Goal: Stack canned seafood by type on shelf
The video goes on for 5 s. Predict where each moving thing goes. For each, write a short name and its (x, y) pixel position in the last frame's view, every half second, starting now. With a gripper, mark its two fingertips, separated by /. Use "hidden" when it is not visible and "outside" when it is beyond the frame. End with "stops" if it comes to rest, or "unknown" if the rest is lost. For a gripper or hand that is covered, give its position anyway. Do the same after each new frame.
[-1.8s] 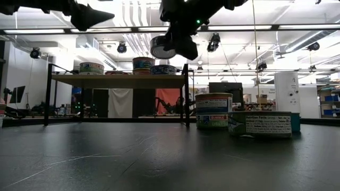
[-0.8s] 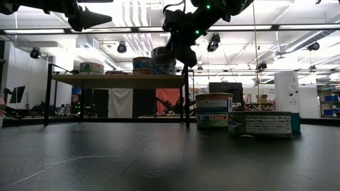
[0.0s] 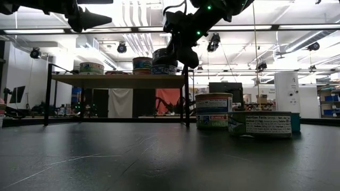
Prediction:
left gripper: (112, 20)/(113, 2) (112, 21)/(113, 2) (112, 21)/(113, 3) (112, 21)/(113, 3) (112, 22)/(113, 3) (112, 22)/(113, 3) (114, 26)/(116, 4) (121, 30)/(123, 7) (130, 33)/(133, 9) (145, 29)/(152, 4) (149, 28)/(155, 3)
right gripper: (160, 60)/(163, 52) (160, 60)/(163, 53) (161, 62)/(163, 54) (161, 64)/(164, 56) (163, 65)/(165, 58) (166, 54)/(169, 52) (172, 42)/(170, 39) (176, 41)/(171, 38) (183, 42)/(176, 39) (202, 51)/(199, 48) (210, 56)/(206, 53)

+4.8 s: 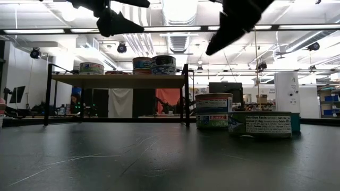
left gripper: (144, 30)/(149, 5) (156, 24)/(164, 1) (160, 18)/(165, 0) (160, 11)/(162, 0) (148, 24)/(152, 11) (135, 37)/(142, 23) (125, 42)/(132, 28) (118, 36)/(124, 24) (112, 30)/(116, 21) (108, 14)/(114, 9) outside
right gripper: (209, 55)/(206, 53) (212, 57)/(206, 53) (205, 38)/(199, 32) (194, 14)/(191, 7) (208, 24)/(205, 20) (222, 35)/(219, 32) (238, 45)/(234, 43) (255, 55)/(250, 53) (273, 64)/(267, 62) (297, 83)/(285, 80) (296, 99)/(283, 93)

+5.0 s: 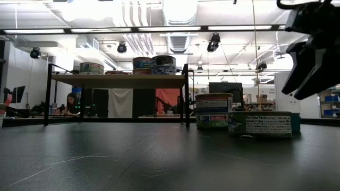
teal seafood can: (277, 123) (277, 123) (275, 123) (274, 123) (273, 123) (286, 118) (299, 114) (305, 113) (310, 112) (318, 108) (326, 107)
green tuna can with nutrition label: (260, 125) (260, 125) (260, 125) (260, 125) (260, 125) (256, 125) (252, 125) (245, 124) stops
left gripper: outside outside outside outside (125, 6)/(122, 0) (125, 7)/(123, 0) (126, 8)/(123, 0) (129, 10)/(126, 0) (141, 13)/(139, 0) (174, 18)/(171, 0) (223, 30)/(220, 0)
right gripper: (296, 99)/(283, 93) (294, 112)/(283, 106) (290, 116)/(279, 110) (285, 120)/(275, 114) (280, 124)/(271, 118) (297, 122)/(288, 116) (314, 120)/(304, 113) (324, 118)/(314, 112) (332, 115)/(325, 108) (339, 114)/(336, 106) outside

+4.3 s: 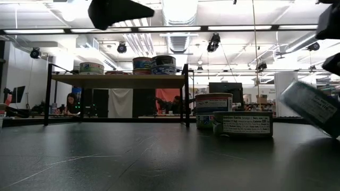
teal seafood can: (315, 109) (323, 107) (330, 106) (330, 106) (330, 106) (330, 106) (328, 106) (324, 106) (314, 92) (262, 58) (201, 39)
left gripper: (154, 13)/(152, 0) (203, 25)/(201, 0) (253, 38)/(250, 0) (277, 71)/(287, 13) (296, 86)/(313, 34) (298, 96)/(319, 47) (299, 97)/(318, 52) (309, 96)/(323, 67) (306, 83)/(320, 68) (250, 52)/(267, 46) (149, 28)/(158, 17)

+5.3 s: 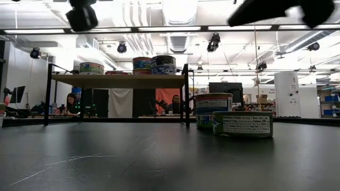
teal seafood can: hidden hidden hidden hidden hidden hidden hidden (127, 29) (128, 36) (130, 48) (131, 60)
left gripper: (92, 16)/(91, 0) (86, 17)/(85, 0) (81, 18)/(80, 0) (83, 20)/(82, 0) (88, 18)/(87, 0) (104, 7)/(101, 0) (107, 2)/(103, 0) (90, 9)/(89, 0) (83, 10)/(82, 0) (81, 8)/(80, 0) (80, 6)/(78, 0)
right gripper: (230, 26)/(228, 21) outside outside outside (133, 0)/(134, 0) outside outside (129, 28)/(131, 16) (129, 36)/(131, 24) (130, 50)/(131, 39) (130, 64)/(131, 53)

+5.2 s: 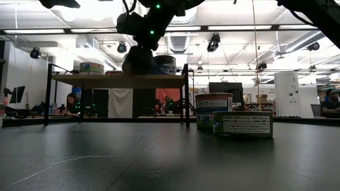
teal seafood can: (136, 62) (136, 63) (137, 66) (137, 67) stops
left gripper: (80, 6)/(78, 0) (80, 6)/(78, 0) (82, 14)/(81, 2) (87, 17)/(86, 6) (89, 19)/(87, 9) (93, 29)/(93, 21) (107, 44)/(106, 38) (123, 60)/(119, 55) (137, 73)/(131, 69) (138, 73)/(133, 69) (139, 72)/(133, 69)
right gripper: (135, 67)/(135, 56) (134, 71)/(135, 59) (132, 73)/(137, 63) (131, 73)/(137, 64) (131, 71)/(138, 64) (142, 51)/(141, 47) (161, 42)/(159, 39) (182, 38)/(179, 35) (199, 36)/(196, 33) stops

